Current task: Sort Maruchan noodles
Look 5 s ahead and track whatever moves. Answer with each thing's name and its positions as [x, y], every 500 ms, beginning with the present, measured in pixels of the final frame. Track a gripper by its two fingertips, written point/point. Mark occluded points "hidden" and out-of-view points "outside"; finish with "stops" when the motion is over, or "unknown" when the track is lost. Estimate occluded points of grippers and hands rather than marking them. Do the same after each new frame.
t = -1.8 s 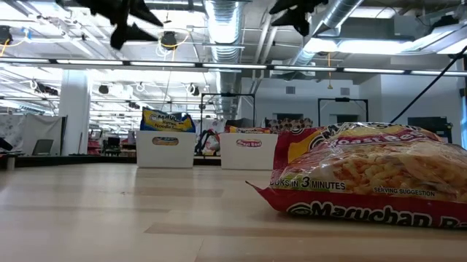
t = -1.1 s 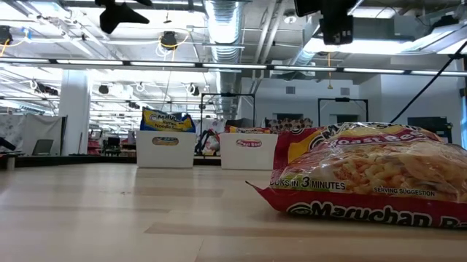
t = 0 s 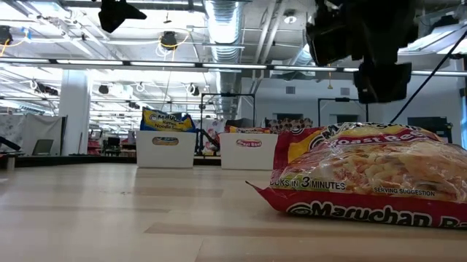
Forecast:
red roast beef ramen packet: [379, 176] [379, 176] [377, 180] [367, 178] [314, 132] [240, 84] [243, 94] [246, 104] [248, 114] [249, 124] [249, 135]
robot's left gripper: [146, 17]/outside [146, 17]/outside [144, 22]/[145, 4] [143, 24]/[144, 6] [143, 24]/[143, 6] [143, 24]/[143, 6] [143, 26]/[144, 10] [141, 35]/[146, 22] [137, 40]/[145, 30] stops
robot's right gripper: [379, 68]/[381, 105] [379, 116]/[383, 148] [408, 153]/[412, 189] [394, 154]/[395, 156] [321, 80]/[321, 80] [255, 49]/[255, 49] [256, 67]/[256, 67] [257, 74]/[257, 74] [261, 92]/[261, 92] [261, 109]/[261, 109] [250, 120]/[250, 120]

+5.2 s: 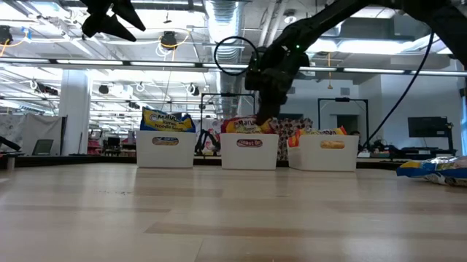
robot's left gripper: [136, 40]/[144, 31] [136, 41]/[144, 31] [137, 42]/[145, 33] [136, 43]/[145, 34] [141, 39]/[148, 27] [107, 36]/[108, 13] [51, 38]/[42, 7] [32, 73]/[7, 36] [6, 123]/outside outside outside
robot's right gripper: [256, 125]/[256, 125] [258, 126]/[258, 128] [269, 115]/[271, 124] [241, 86]/[242, 95] [222, 60]/[223, 71] [205, 29]/[207, 52] outside outside outside outside outside

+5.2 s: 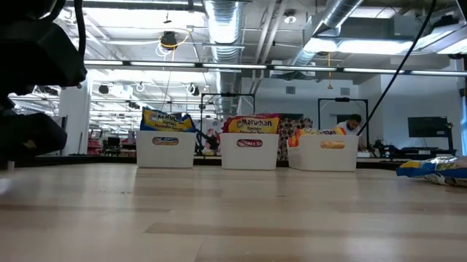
orange ramen packet: hidden hidden hidden hidden [13, 129] [11, 128] [12, 129] [12, 130] [4, 121] [13, 144] [14, 159]
robot's left gripper: outside outside outside [37, 55]/[37, 55] [33, 74]/[33, 74] [28, 72]/[28, 72] [37, 74]/[37, 74] [41, 75]/[41, 75] [38, 81]/[38, 81] [45, 82]/[45, 82] outside
robot's right gripper: outside outside outside outside outside outside/[136, 40] [64, 33]/[93, 76] [67, 40]/[97, 76] [33, 55]/[71, 96] [19, 89]/[59, 128] [8, 100]/[37, 133]

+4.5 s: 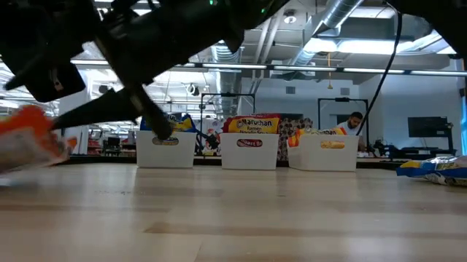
orange ramen packet: [13, 144] [14, 159] [15, 167] [27, 167] [40, 169] [48, 169] [56, 168] [65, 166] [70, 164] [123, 138] [206, 97]
robot's left gripper: [45, 82]/[45, 82] outside outside outside outside outside outside [3, 166]/[3, 166] [6, 145]/[6, 145] [23, 75]/[23, 75] [73, 48]/[73, 48]
robot's right gripper: [19, 89]/[59, 128] [8, 100]/[37, 133] [32, 76]/[54, 107] [80, 116]/[99, 140] [90, 122]/[110, 146] [110, 139]/[138, 169] [88, 146]/[119, 180] [93, 155]/[111, 174] [103, 162]/[103, 163] [147, 138]/[148, 138] [221, 83]/[221, 83]

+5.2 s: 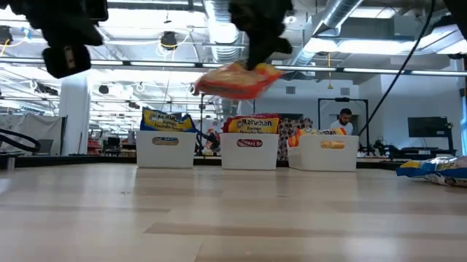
orange ramen packet: [238, 81] [273, 95] [308, 109] [322, 124] [328, 128] [336, 126] [335, 130] [335, 132] [334, 135] [340, 138] [340, 136]
white plastic bin: [323, 153] [323, 153] [323, 153] [323, 153] [325, 153] [328, 153] [331, 153] [333, 153] [333, 153] [337, 153] [337, 153]
robot's left gripper: [99, 43]/[99, 43] [129, 38]/[129, 38] [139, 44]/[139, 44] [140, 52]/[140, 52] [138, 55]/[138, 55] [138, 55]/[138, 55] [138, 55]/[138, 55] [134, 60]/[134, 60] stops
robot's right gripper: [247, 73]/[247, 73] [297, 67]/[297, 67] [325, 94]/[325, 94] [321, 112]/[321, 112] [331, 117]/[331, 117] [335, 115]/[335, 115] [332, 119]/[332, 119] [332, 120]/[332, 120] [329, 125]/[329, 125] [338, 128]/[337, 126] [330, 110]/[330, 107]

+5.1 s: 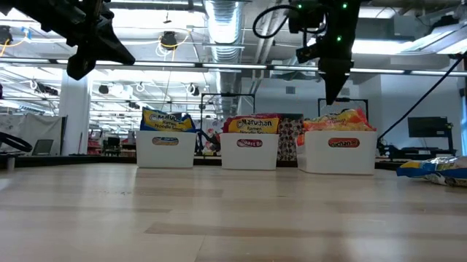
orange ramen packet: [340, 135] [340, 135] [343, 132] [347, 128] [350, 127] [350, 131] [350, 135] [344, 138] [335, 139] [328, 141] [327, 139]
white plastic bin: [337, 153] [337, 153] [341, 153] [344, 152] [347, 152] [347, 152] [347, 152] [341, 152] [333, 153] [326, 153] [325, 153]
robot's left gripper: [134, 61]/[134, 61] [135, 63]/[135, 63] [135, 63]/[135, 63] [134, 64]/[134, 64] [135, 68]/[135, 68] stops
robot's right gripper: [330, 107]/[330, 104] [331, 116]/[334, 116] [339, 119]/[340, 119] [347, 115]/[348, 116] [353, 104]/[354, 106] [353, 95]/[354, 98] [365, 113]/[365, 118] [357, 138]/[359, 141] [348, 143]/[350, 144] [335, 143]/[338, 144] [359, 126]/[362, 129]

